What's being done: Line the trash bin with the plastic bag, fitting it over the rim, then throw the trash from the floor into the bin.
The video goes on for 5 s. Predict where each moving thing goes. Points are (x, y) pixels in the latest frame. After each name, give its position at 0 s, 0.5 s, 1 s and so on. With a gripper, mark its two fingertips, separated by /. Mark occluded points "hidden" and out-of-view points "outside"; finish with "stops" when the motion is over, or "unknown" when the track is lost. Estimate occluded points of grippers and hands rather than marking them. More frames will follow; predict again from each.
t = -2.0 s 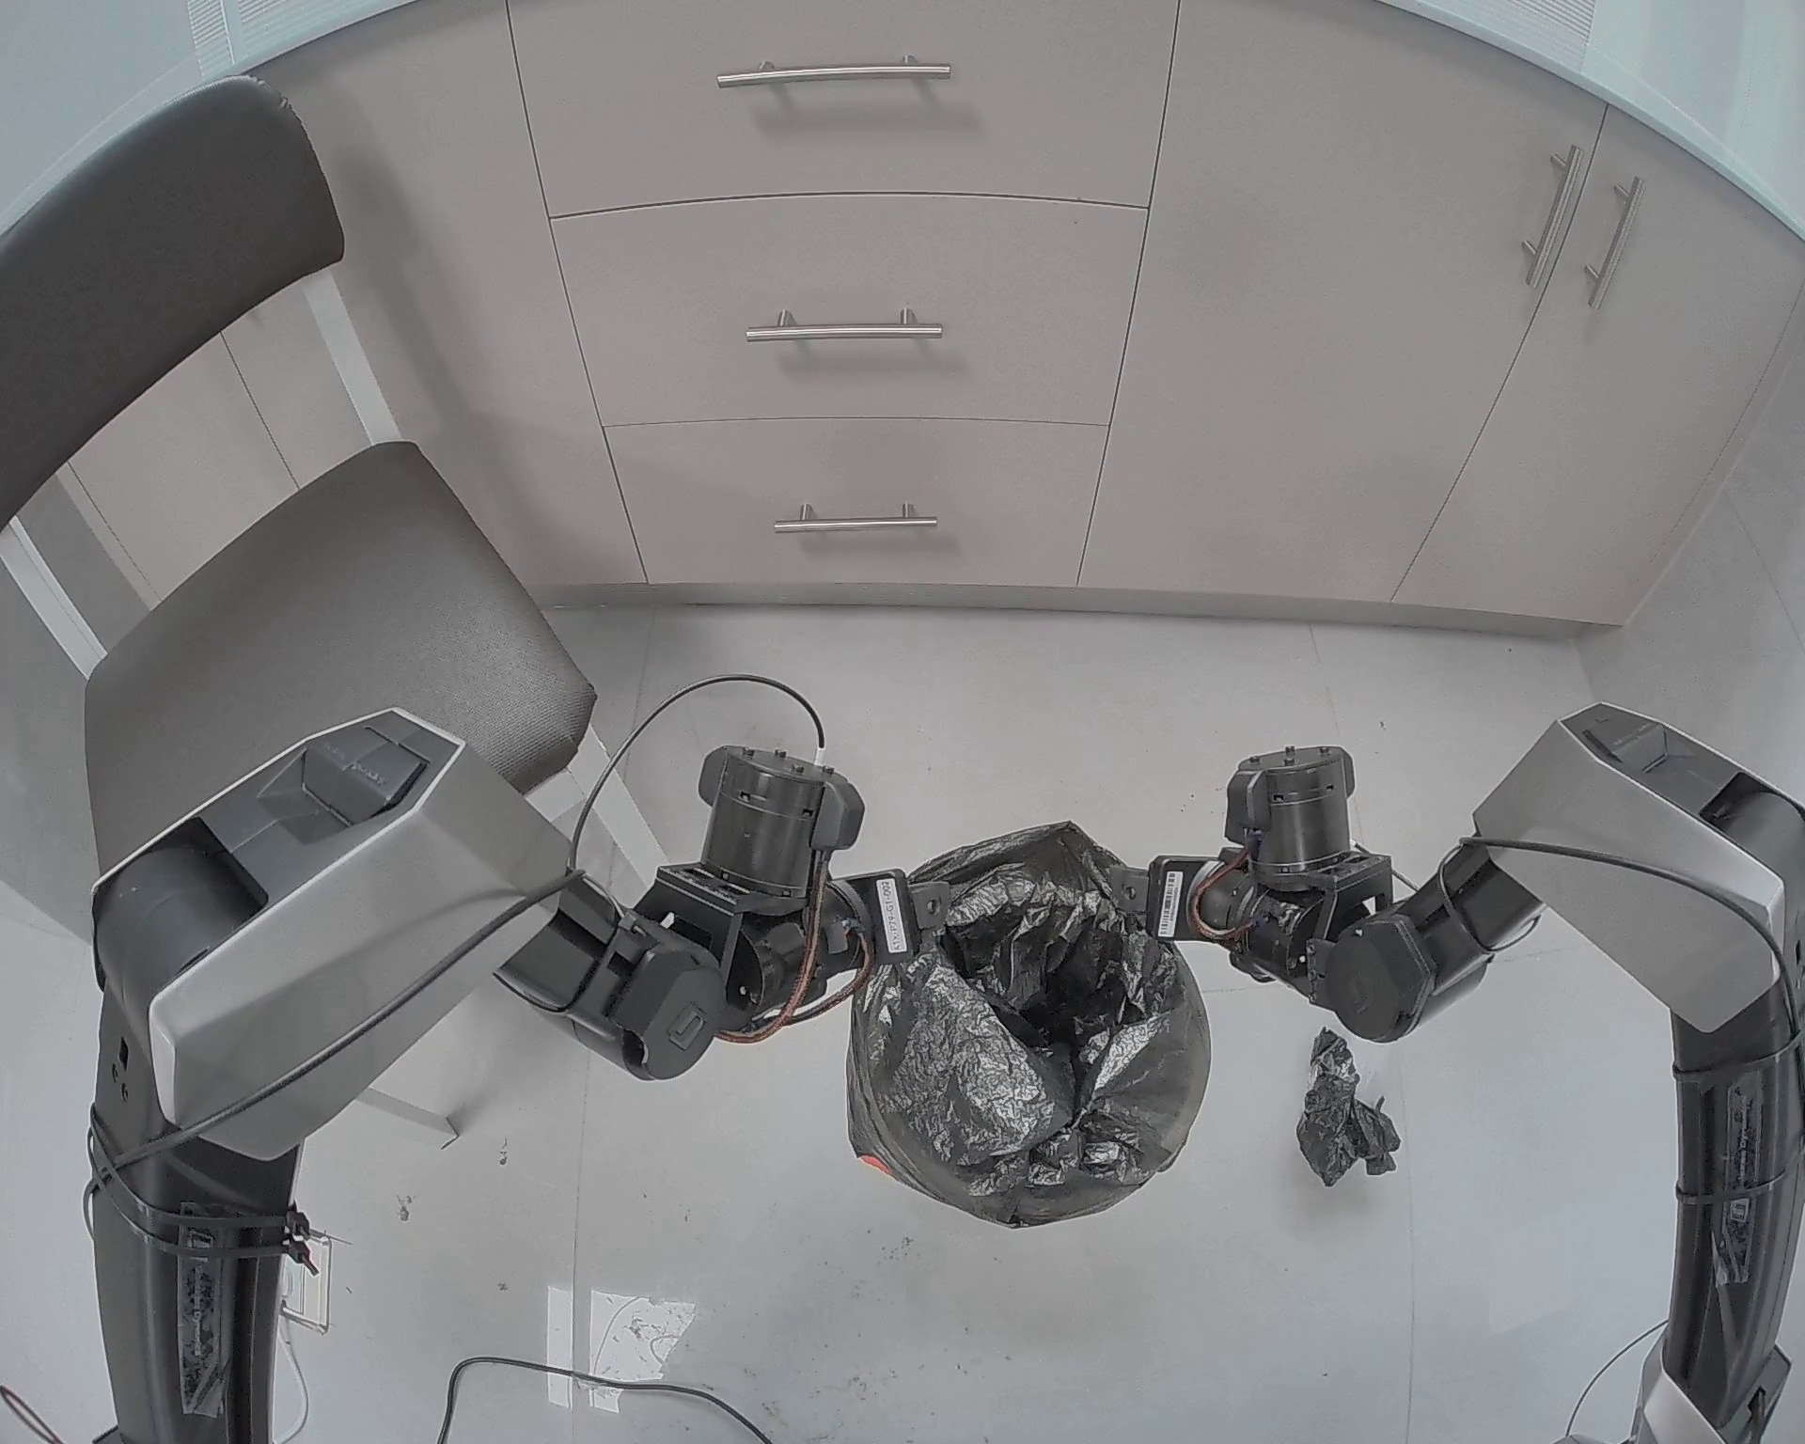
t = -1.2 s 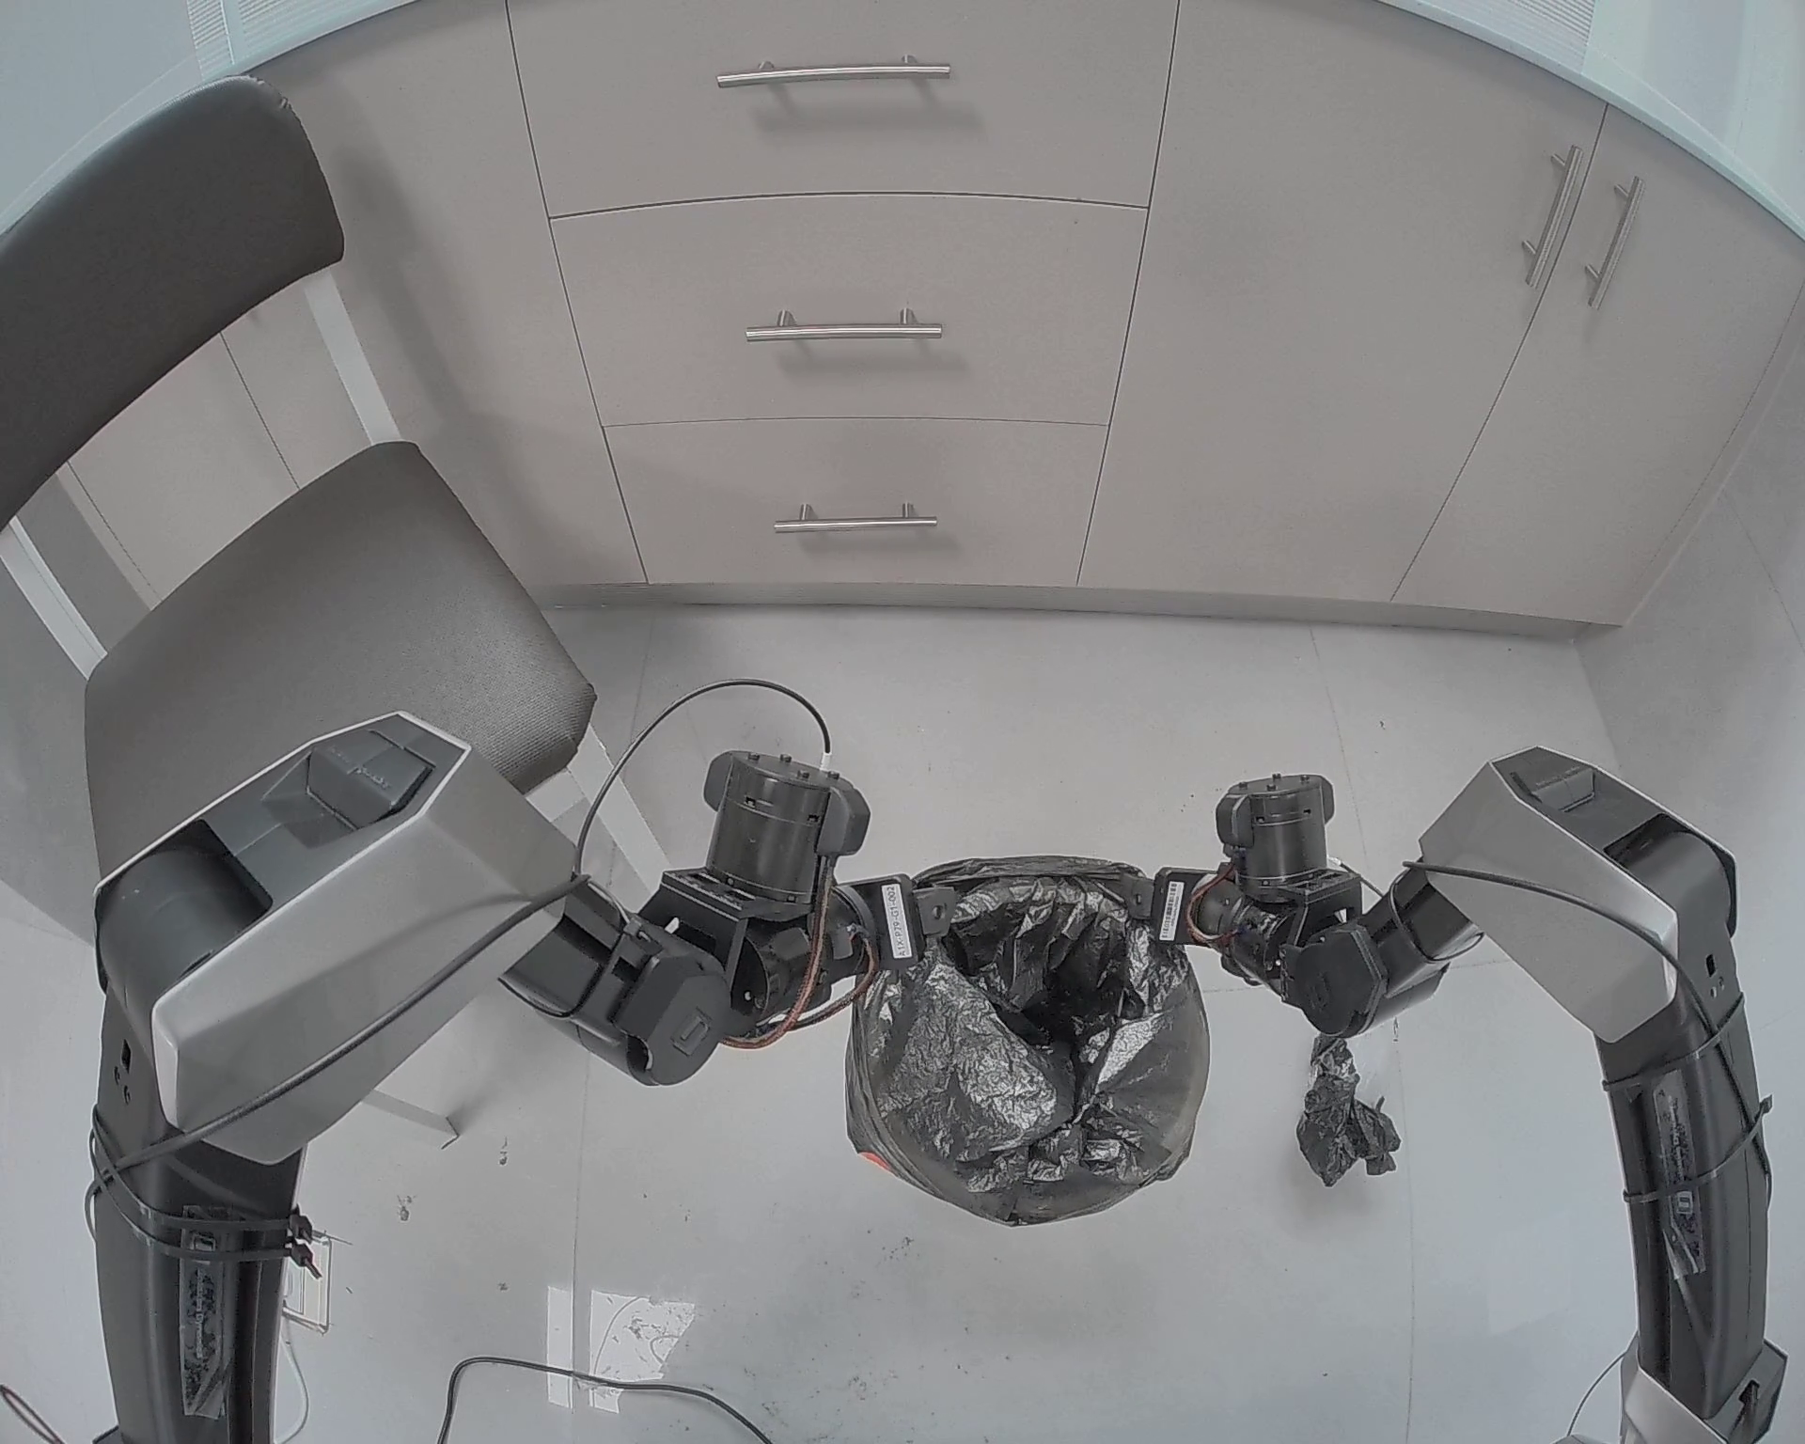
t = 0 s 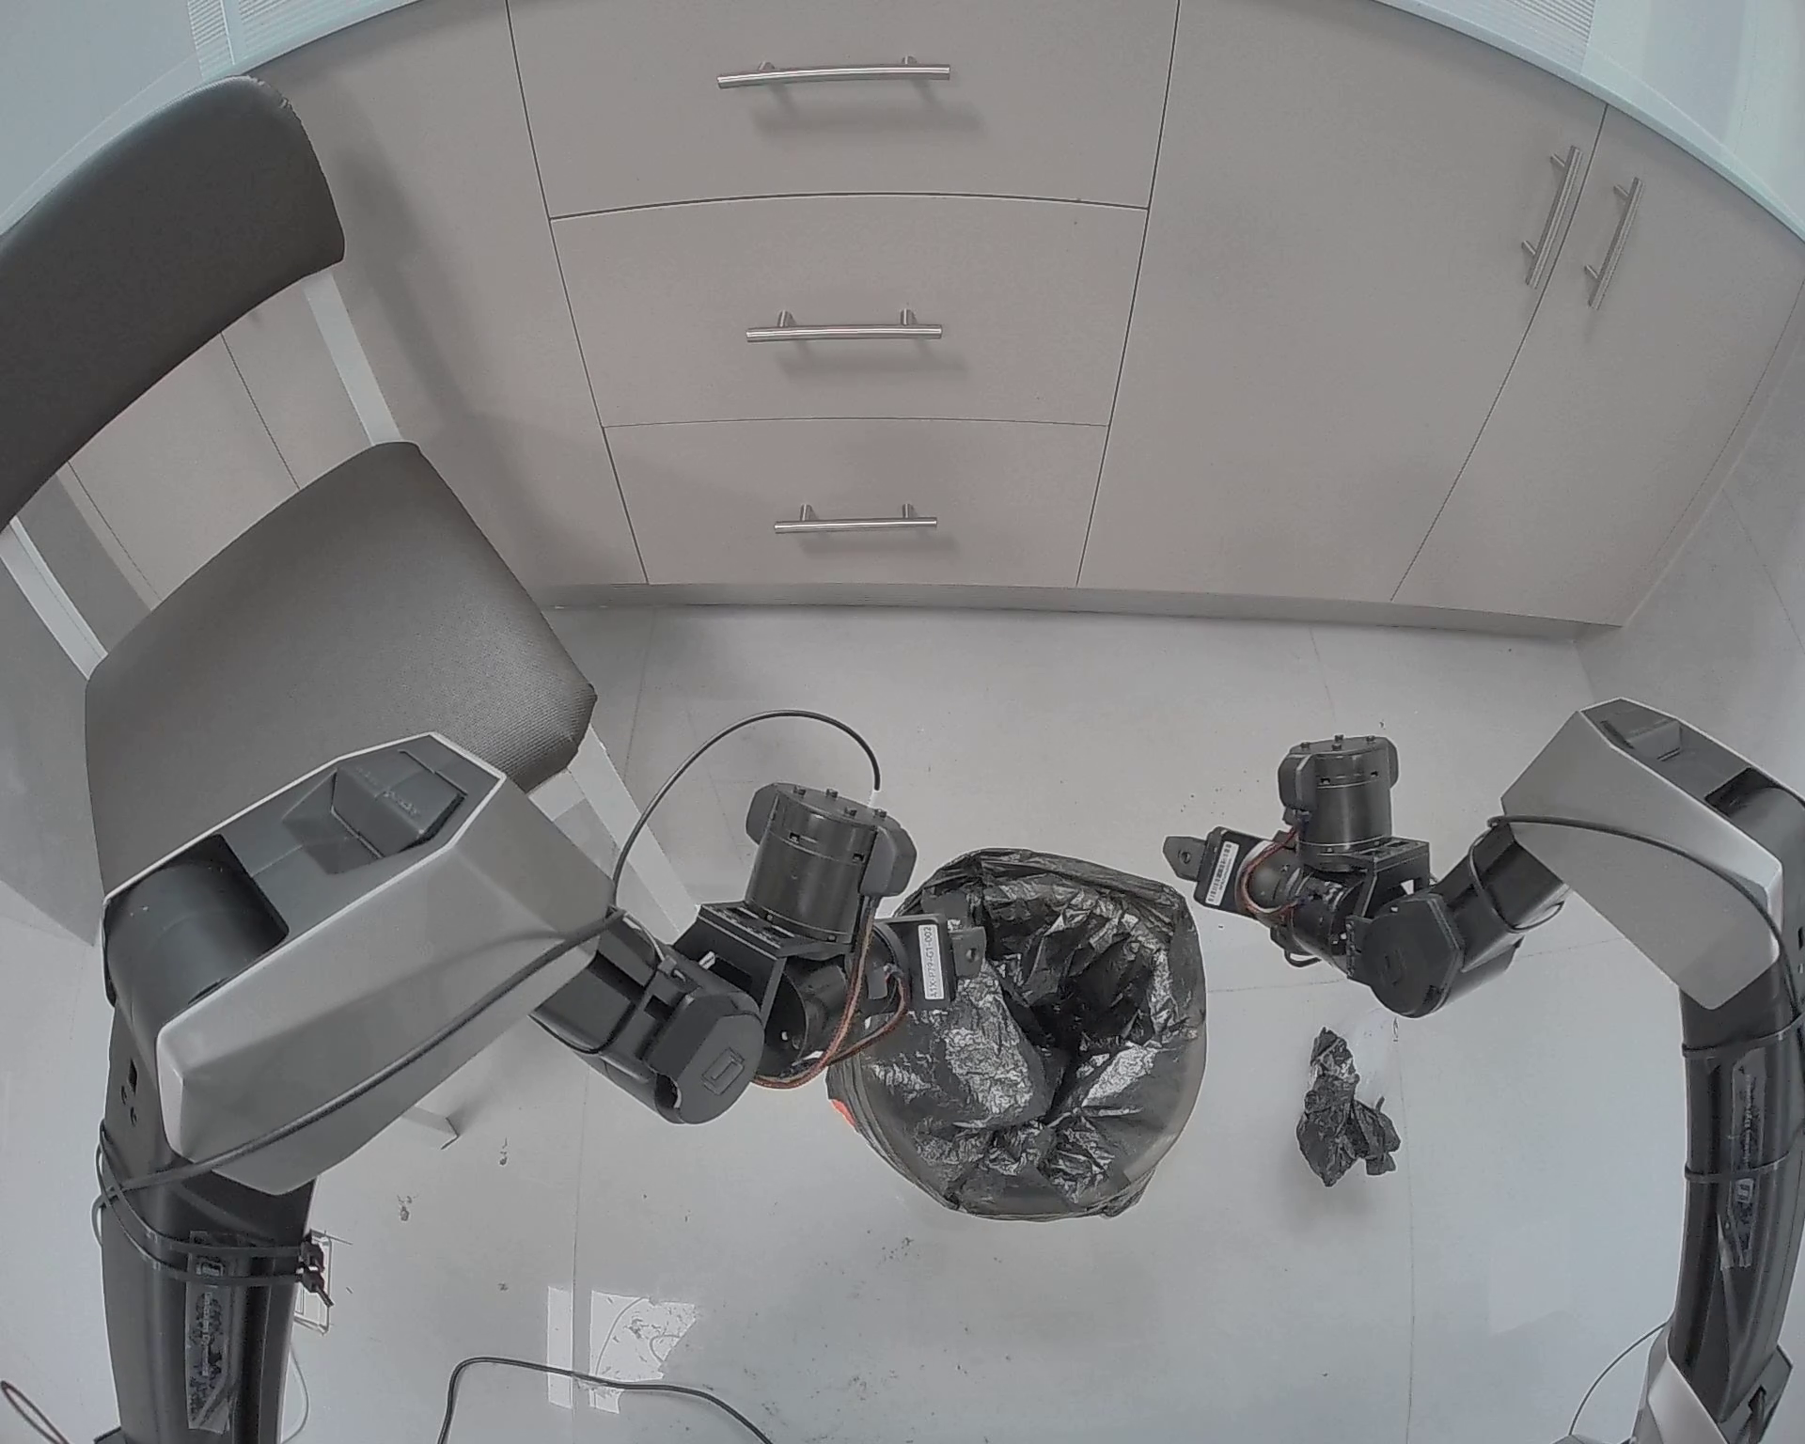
robot's left gripper: (837, 950)/(975, 942) (855, 972)/(997, 987) (859, 1019)/(994, 1040) (814, 1027)/(944, 1049) (766, 1016)/(895, 1036) (753, 1003)/(885, 1022) (786, 1001)/(924, 1015) (791, 993)/(930, 1004) (796, 989)/(935, 997) (795, 982)/(935, 987) (797, 946)/(943, 942)
robot's right gripper: (1175, 840)/(1284, 868) (1238, 773)/(1337, 830) (1243, 778)/(1337, 839) (1243, 778)/(1337, 839) (1243, 779)/(1337, 840) (1243, 778)/(1337, 839) (1205, 825)/(1295, 881) (1131, 957)/(1234, 991) (1122, 1048)/(1234, 1061) (1117, 1091)/(1231, 1095) (1114, 1004)/(1222, 1020)

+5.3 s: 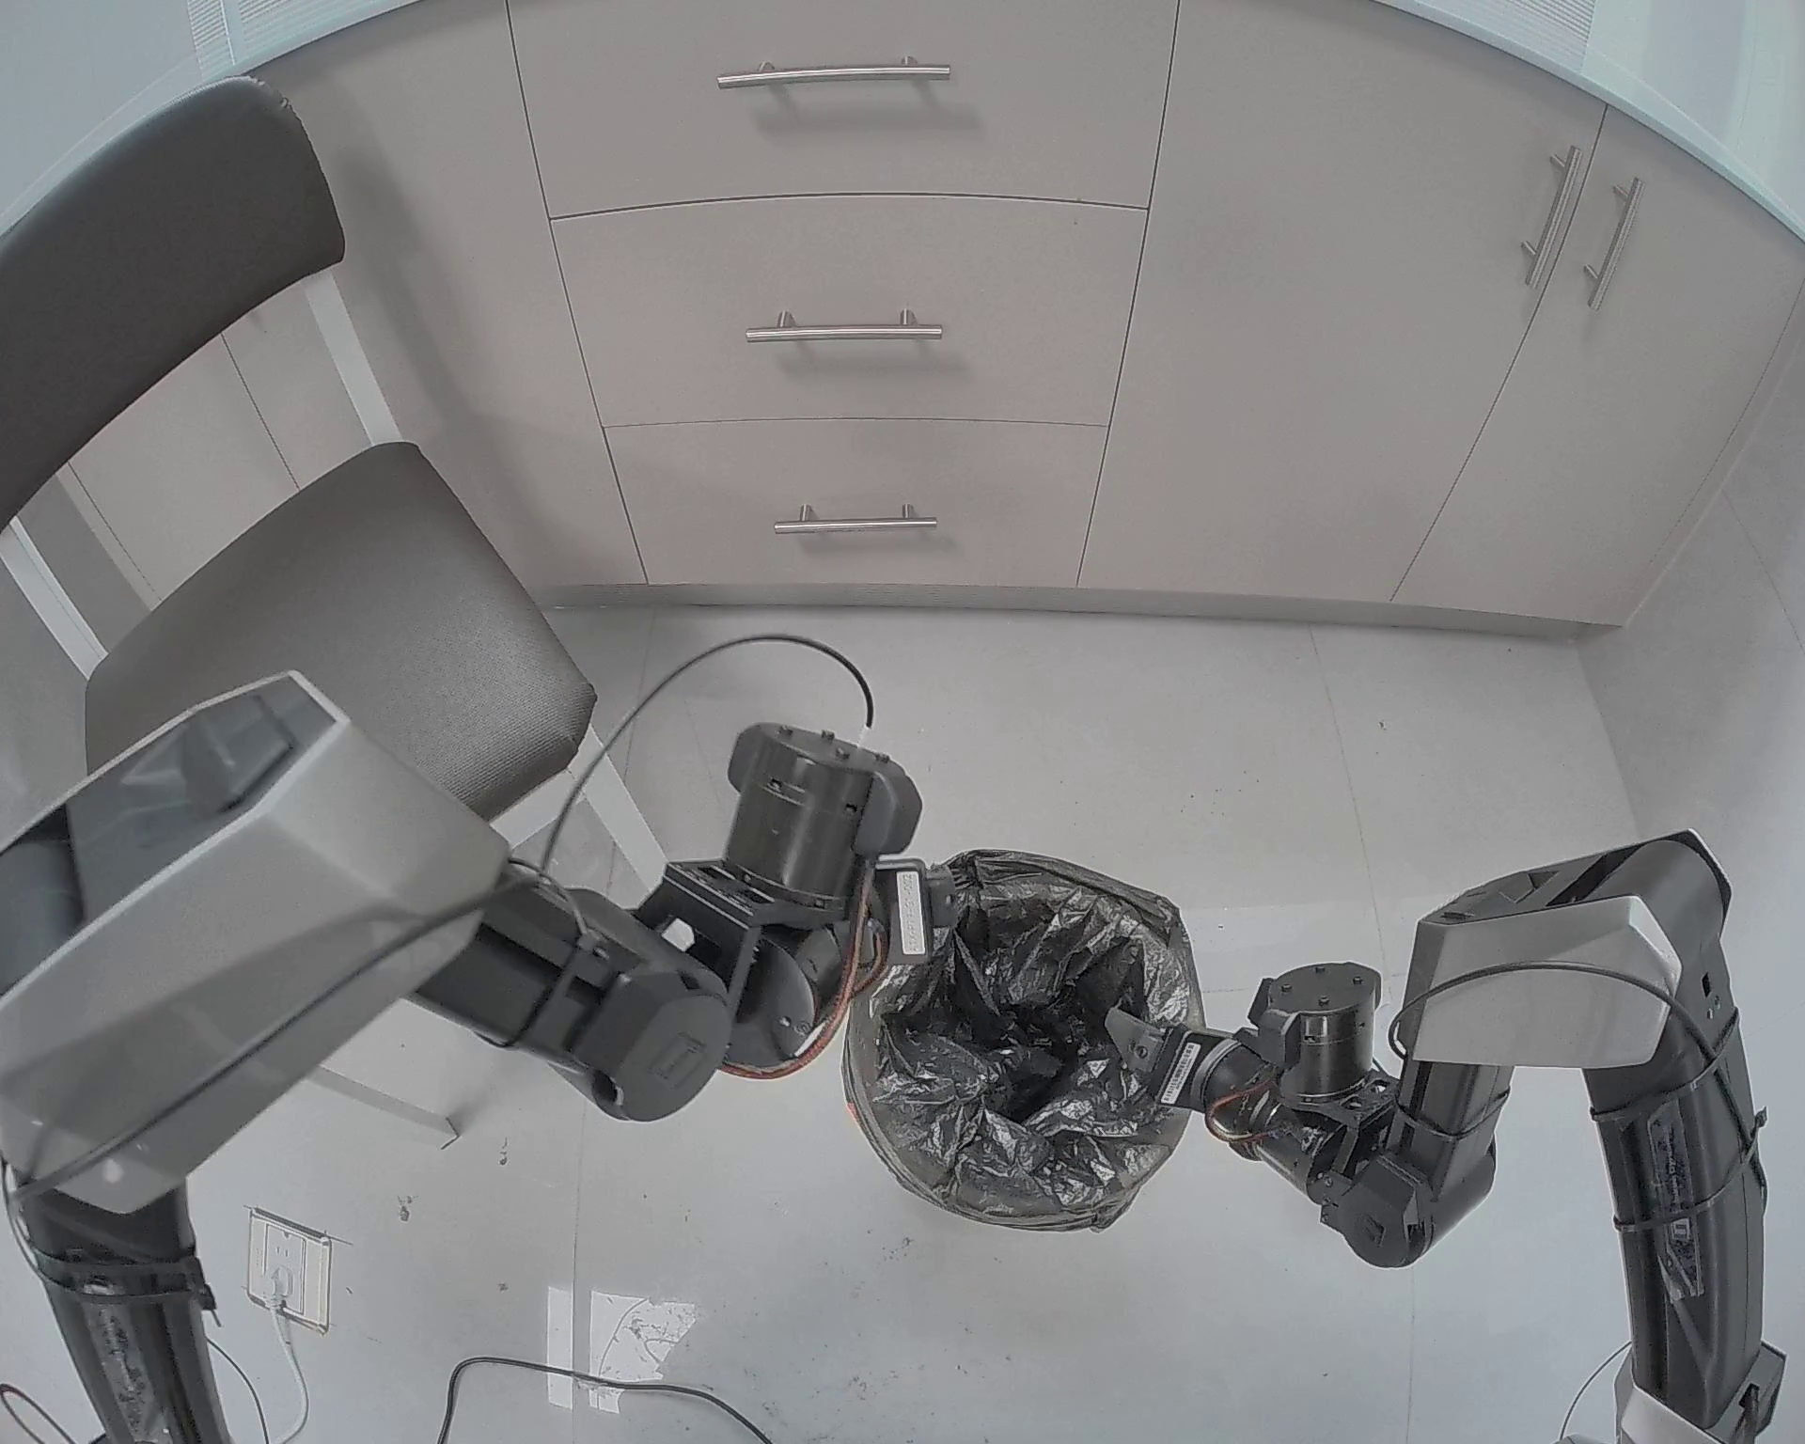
robot's left gripper: (778, 888)/(935, 879) (546, 662)/(734, 618) outside/(107, 624) outside outside/(12, 1222) outside/(88, 1197) (49, 1207)/(166, 1247) (44, 1208)/(158, 1242) (51, 1208)/(167, 1247) (79, 1212)/(204, 1273) (82, 1213)/(206, 1274)
robot's right gripper: (1117, 1011)/(1222, 1032) (1118, 1016)/(1220, 1038) (1120, 1016)/(1222, 1038) (1124, 1020)/(1226, 1042) (1121, 1024)/(1225, 1045) (1120, 1027)/(1223, 1046) (1167, 985)/(1269, 1005) (1303, 914)/(1391, 952) (1269, 890)/(1360, 927) (1296, 866)/(1383, 906) (1302, 907)/(1389, 943)

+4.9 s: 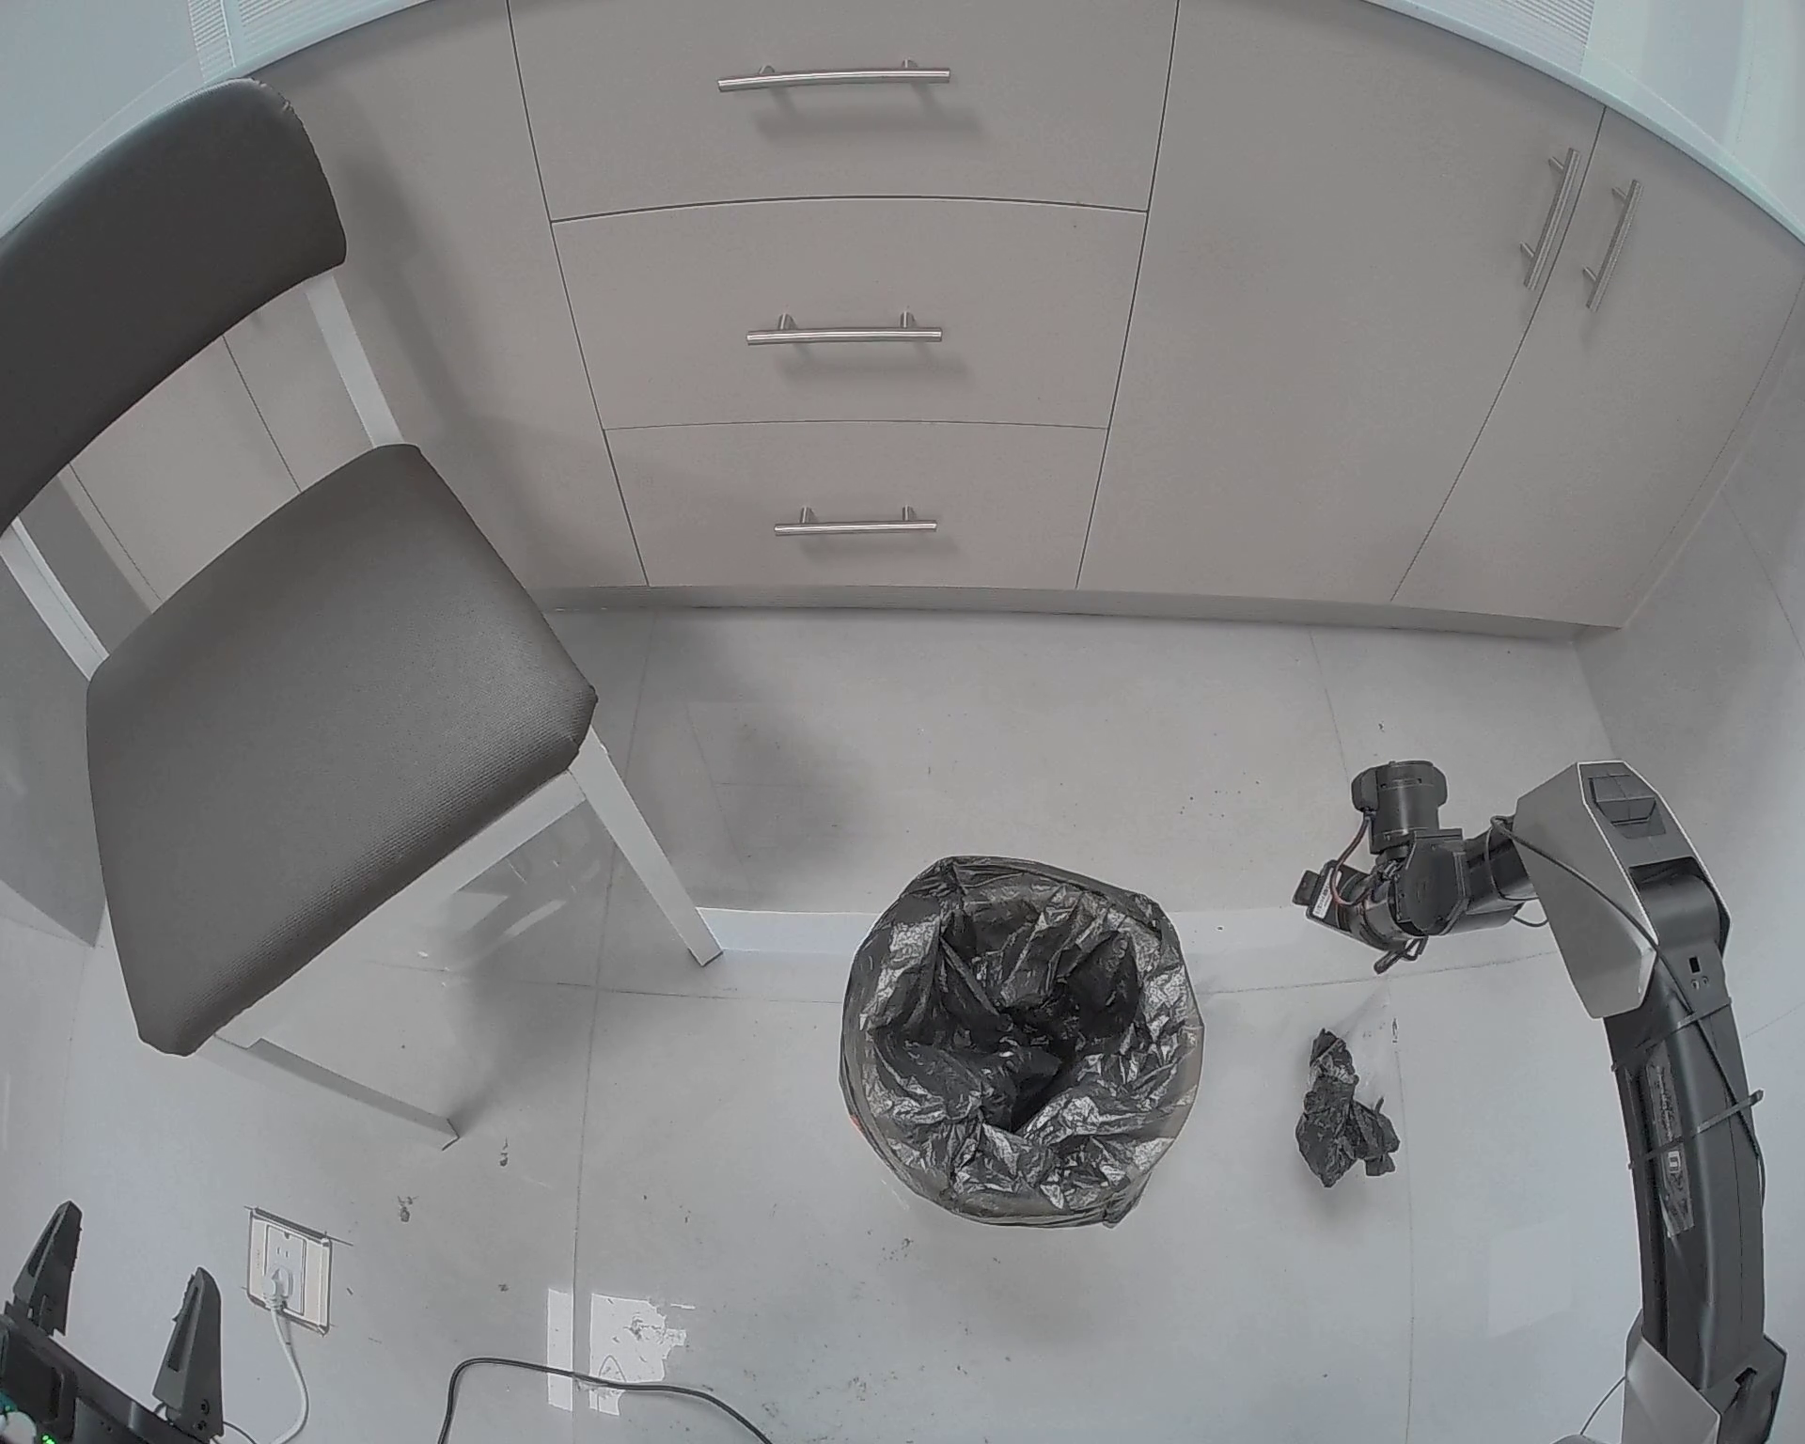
robot's right gripper: (1304, 895)/(1389, 932) (1315, 929)/(1402, 963) (1326, 1074)/(1417, 1091) (1326, 1101)/(1416, 1116) (1327, 1152)/(1422, 1153) (1338, 1222)/(1435, 1214) (1333, 1227)/(1429, 1224) (1322, 1226)/(1418, 1206) (1333, 1179)/(1429, 1157) (1316, 1154)/(1411, 1134) (1353, 1163)/(1361, 1161)

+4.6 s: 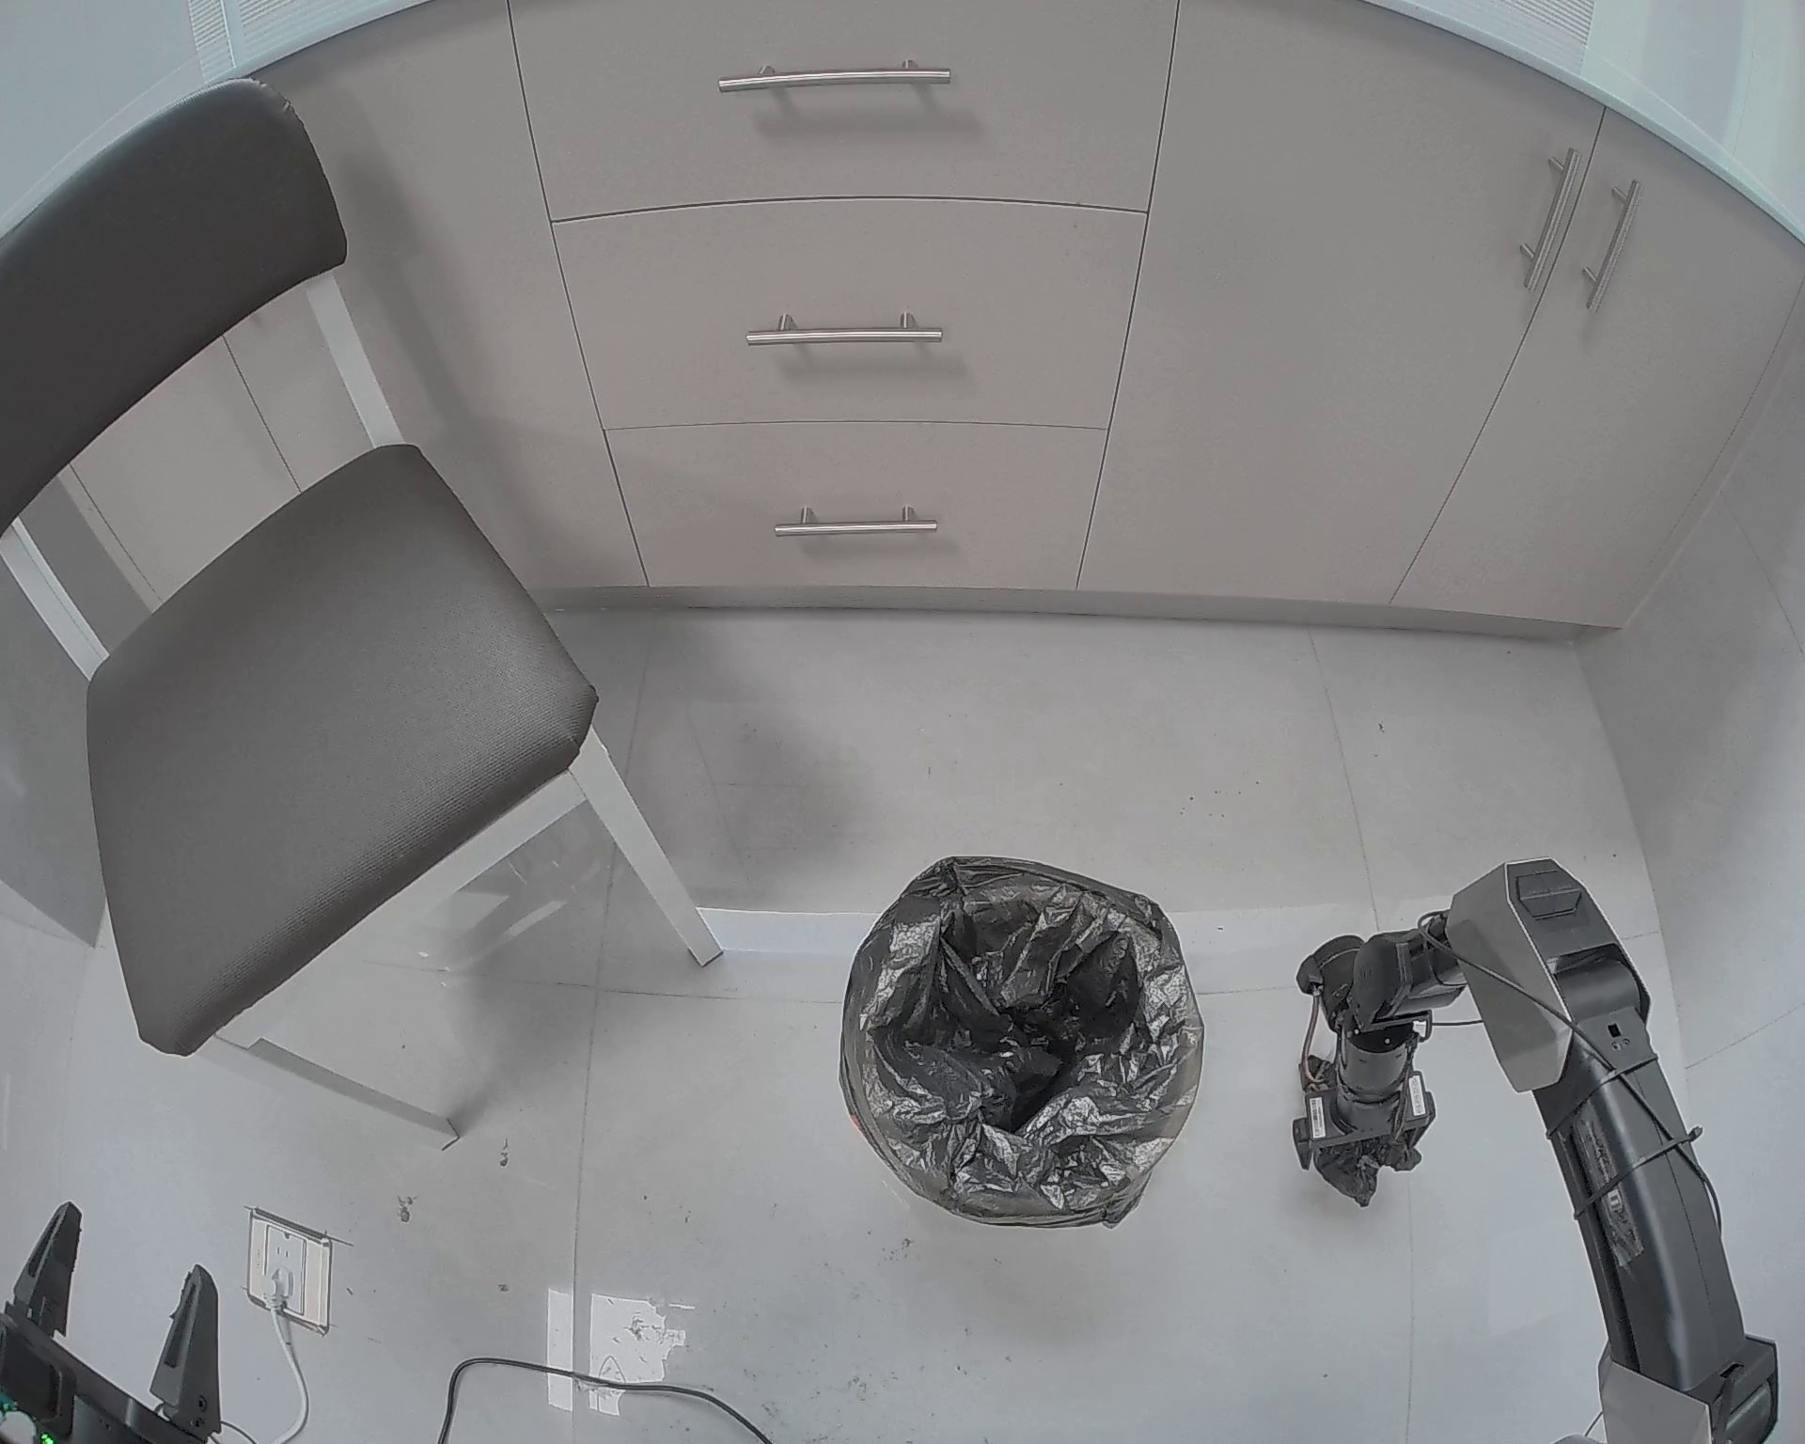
crumpled black and white trash: (1357, 1125) (1360, 1127) (1373, 1090) (1349, 1016) (1245, 977) (1151, 951) (1094, 980) (1038, 1009) (1036, 1044) stops
robot's right gripper: (1314, 1159)/(1409, 1138) (1355, 1165)/(1360, 1165) (1392, 1133)/(1398, 1131) (1398, 1025)/(1404, 1024) (1293, 976)/(1300, 974) (1194, 1020)/(1201, 1016) (1073, 1011)/(1080, 1007) (1064, 1031)/(1071, 1027) (1061, 1043)/(1072, 1037) (995, 1084)/(1133, 1005) (982, 1071)/(1121, 993)

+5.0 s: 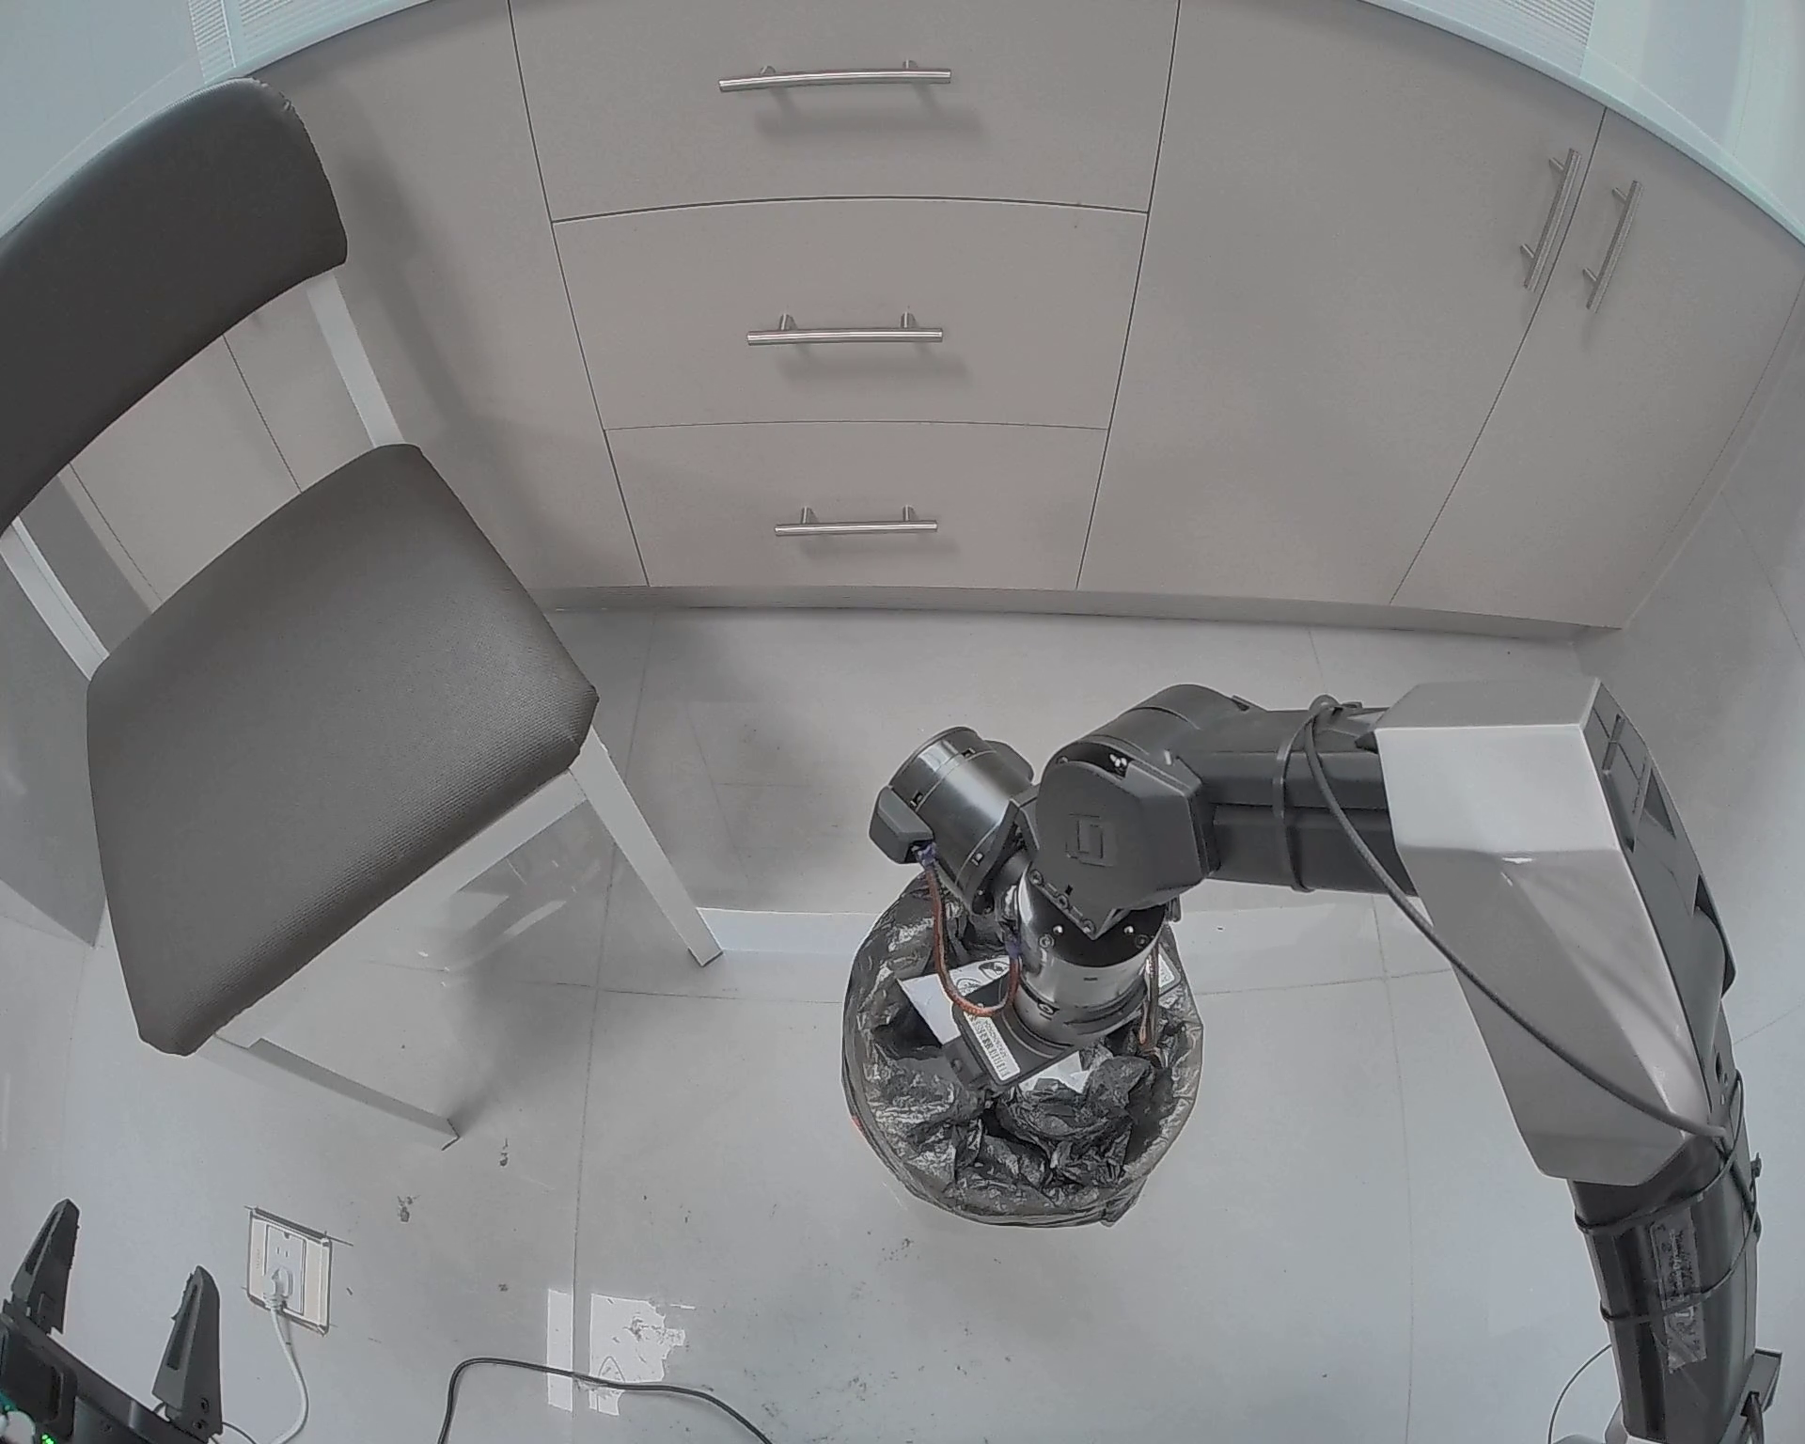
crumpled black and white trash: (1032, 1058) (1032, 1058) (1032, 1060) (1033, 1067) (1034, 1074) (1035, 1083) (1033, 1100) (1032, 1112) (1039, 1120) stops
robot's right gripper: (982, 1071)/(1121, 993) (1026, 1004)/(1033, 1000) (994, 975)/(1000, 972) (985, 965)/(991, 963) (999, 1001)/(1004, 998) (1010, 1025)/(1015, 1023) (1008, 1058)/(1013, 1055) (1016, 1090)/(1021, 1087) (1042, 1098)/(1047, 1096) (1055, 1103)/(1059, 1100) (1053, 1055)/(1058, 1052)

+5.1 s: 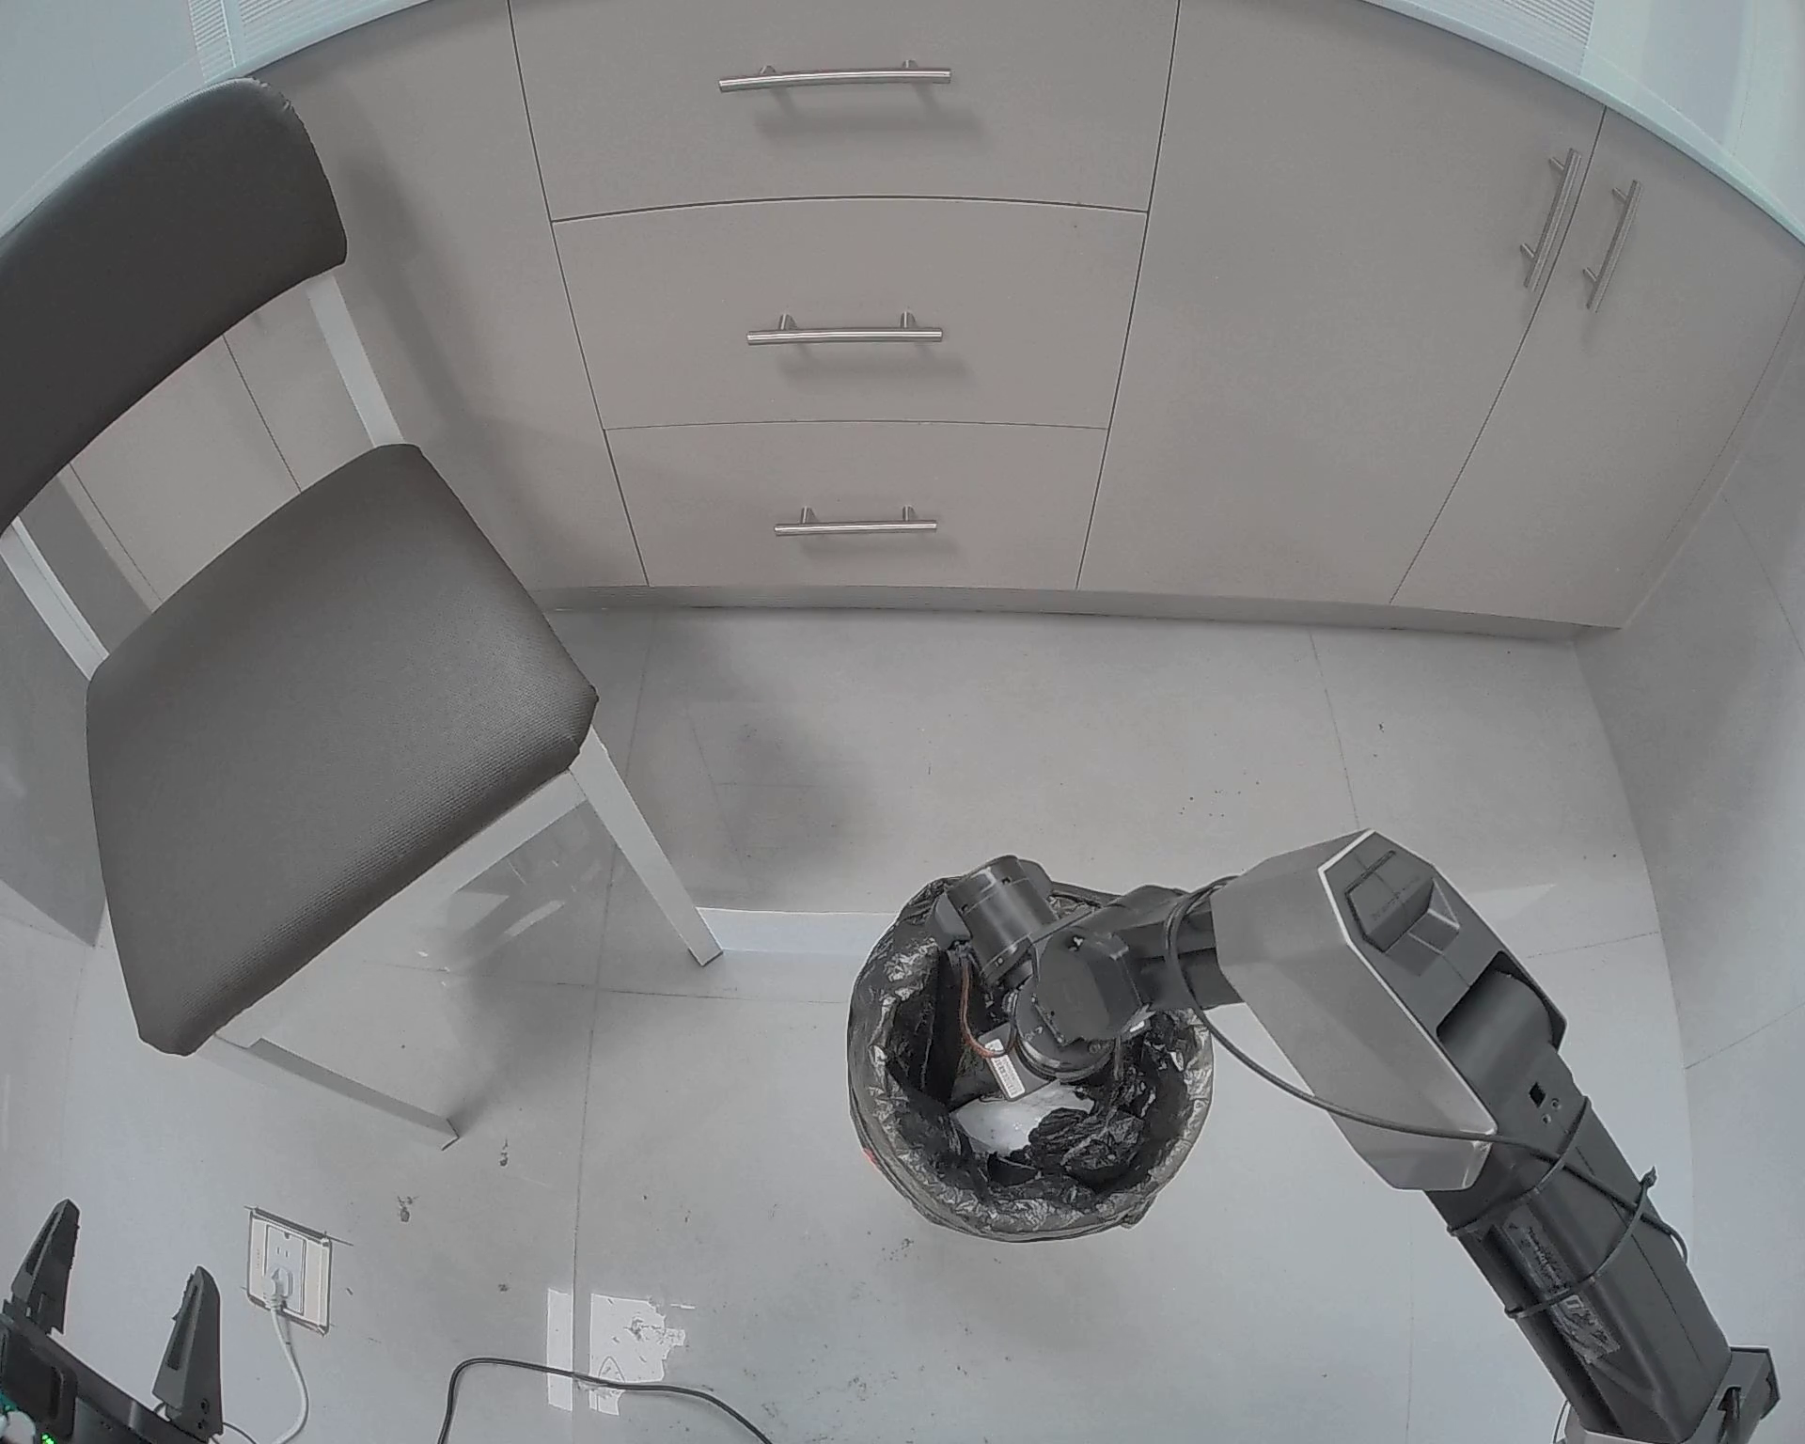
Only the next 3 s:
robot's right gripper: (1058, 1039)/(1063, 1037) (1060, 957)/(1065, 953) (1104, 814)/(1111, 809) (1570, 571)/(1575, 565) outside stops

